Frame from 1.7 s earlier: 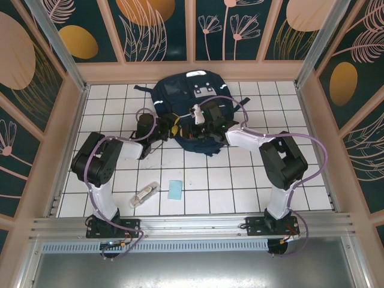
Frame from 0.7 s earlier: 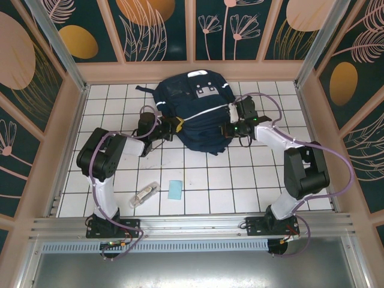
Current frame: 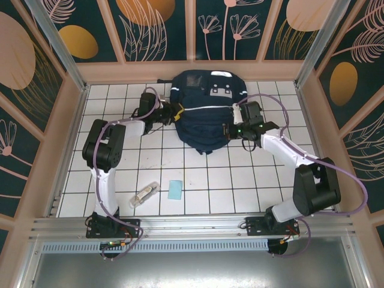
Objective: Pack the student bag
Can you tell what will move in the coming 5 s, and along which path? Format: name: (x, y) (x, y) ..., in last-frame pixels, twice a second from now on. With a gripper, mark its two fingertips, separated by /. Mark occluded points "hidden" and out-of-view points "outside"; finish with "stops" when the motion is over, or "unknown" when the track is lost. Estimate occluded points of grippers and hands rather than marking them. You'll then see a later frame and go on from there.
navy blue backpack: (207, 108) (199, 109) (195, 110) (195, 110) (196, 111) (197, 111) (195, 111) (193, 111) (193, 111) stops
robot's left gripper: (182, 112)/(183, 109) (167, 114)/(174, 103) (163, 128)/(170, 116) (171, 125)/(173, 120) (175, 123)/(175, 123) (176, 122)/(176, 121) (169, 121)/(176, 109) (146, 98)/(158, 87) (154, 113)/(164, 106) (148, 113)/(159, 105) (161, 124)/(169, 113)
robot's right gripper: (226, 130)/(226, 130) (198, 132)/(198, 132) (180, 127)/(180, 127) (179, 134)/(179, 134) (200, 137)/(201, 137) (232, 123)/(232, 123) (237, 122)/(243, 124) (221, 126)/(232, 133) (214, 122)/(222, 129) (218, 119)/(229, 124) (208, 114)/(217, 112)

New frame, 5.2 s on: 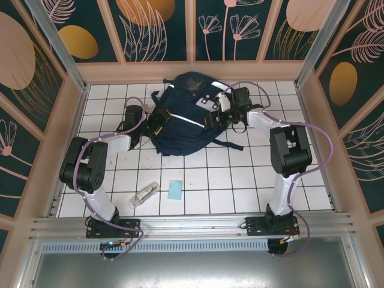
navy blue backpack: (191, 113) (191, 114) (195, 116) (199, 117) (199, 117) (199, 117) (199, 117) (199, 117) stops
robot's left gripper: (161, 127)/(169, 116) (162, 127)/(170, 116) (164, 126)/(171, 114) (168, 126)/(174, 114) (168, 126)/(174, 114) (169, 126)/(175, 114) (165, 121)/(175, 111) (168, 135)/(177, 126) (169, 134)/(180, 127) (183, 133)/(194, 135) (188, 137)/(199, 141)
robot's right gripper: (206, 121)/(215, 118) (198, 129)/(208, 126) (194, 137)/(203, 135) (197, 138)/(207, 136) (200, 140)/(210, 137) (188, 153)/(196, 149) (196, 139)/(207, 137) (190, 146)/(202, 145) (186, 141)/(197, 140) (214, 125)/(229, 132) (213, 123)/(223, 129)

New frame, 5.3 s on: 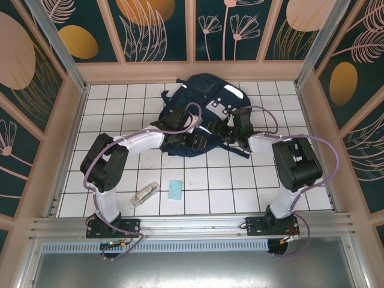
navy blue backpack: (203, 115) (202, 114) (200, 113) (199, 113) (199, 113) (199, 113) (199, 113) (200, 113) (199, 118) (199, 122) (200, 117)
robot's left gripper: (194, 140)/(203, 143) (195, 140)/(204, 143) (189, 130)/(201, 133) (189, 132)/(199, 137) (192, 136)/(198, 139) (195, 135)/(196, 136) (196, 136)/(196, 136) (183, 133)/(183, 133) (182, 132)/(182, 132) (207, 136)/(207, 136) (215, 127)/(215, 127)
robot's right gripper: (209, 127)/(219, 133) (209, 129)/(211, 131) (208, 127)/(209, 127) (208, 121)/(208, 121) (208, 120)/(208, 121) (208, 120)/(208, 120) (209, 121)/(209, 121) (214, 120)/(214, 120) (221, 117)/(221, 117) (224, 101)/(232, 106) (228, 123)/(236, 131)

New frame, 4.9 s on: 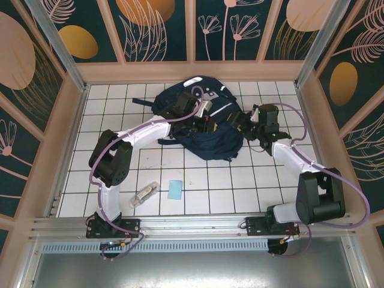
robot's left gripper: (215, 128)/(215, 128) (213, 130)/(213, 130) (201, 135)/(201, 135) (182, 133)/(182, 133) (174, 124)/(181, 124) (150, 113)/(169, 109) (133, 120)/(150, 112) (131, 117)/(149, 109) (131, 117)/(149, 109) (132, 117)/(150, 109) (137, 113)/(154, 106)
robot's right gripper: (229, 119)/(238, 126) (223, 126)/(223, 126) (225, 123)/(225, 124) (225, 122)/(225, 122) (225, 114)/(228, 116) (196, 132)/(209, 134) (161, 187)/(181, 183) (165, 195)/(183, 190) (169, 194)/(184, 190) (173, 189)/(184, 186) (190, 141)/(201, 141)

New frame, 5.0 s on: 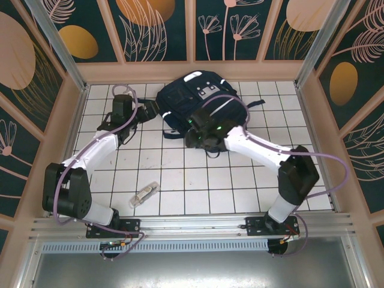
light blue notepad: hidden hidden hidden (262, 116) (253, 115) (238, 114) (228, 114) (223, 113) (217, 112) hidden hidden
robot's left gripper: (137, 113)/(154, 106) (182, 104)/(198, 106) (208, 117)/(222, 127) (206, 116)/(215, 122) (208, 118)/(208, 118) (206, 106)/(206, 106) (209, 108)/(209, 108) (208, 105)/(209, 105) (209, 106)/(209, 106) (209, 107)/(209, 107) (205, 102)/(209, 101)
robot's right gripper: (190, 142)/(201, 142) (244, 116)/(254, 120) (258, 120)/(267, 125) (258, 119)/(265, 123) (254, 117)/(261, 122) (235, 114)/(241, 118) (222, 110)/(227, 115) (214, 102)/(226, 113) (222, 110)/(224, 112) (208, 112)/(212, 114) (211, 116)/(227, 119)

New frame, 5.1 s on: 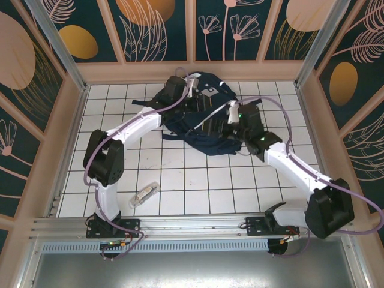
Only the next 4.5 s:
clear plastic stationery case: (145, 194) (145, 194) (145, 194) (145, 193) (146, 185) (150, 174) (176, 137) (246, 114) (257, 120) (263, 124)
robot's left gripper: (202, 103)/(210, 102) (154, 105)/(170, 99) (128, 123)/(143, 113) (119, 120)/(132, 108) (120, 119)/(132, 107) (124, 116)/(135, 104) (143, 108)/(154, 100) (191, 110)/(207, 113) (206, 123)/(218, 130) (212, 121)/(212, 121)
robot's right gripper: (204, 124)/(220, 125) (164, 182)/(175, 165) (146, 197)/(149, 176) (147, 200)/(146, 179) (146, 198)/(145, 185) (151, 180)/(153, 172) (176, 144)/(182, 138) (240, 117)/(250, 118) (265, 125)/(273, 128) (251, 126)/(258, 128)

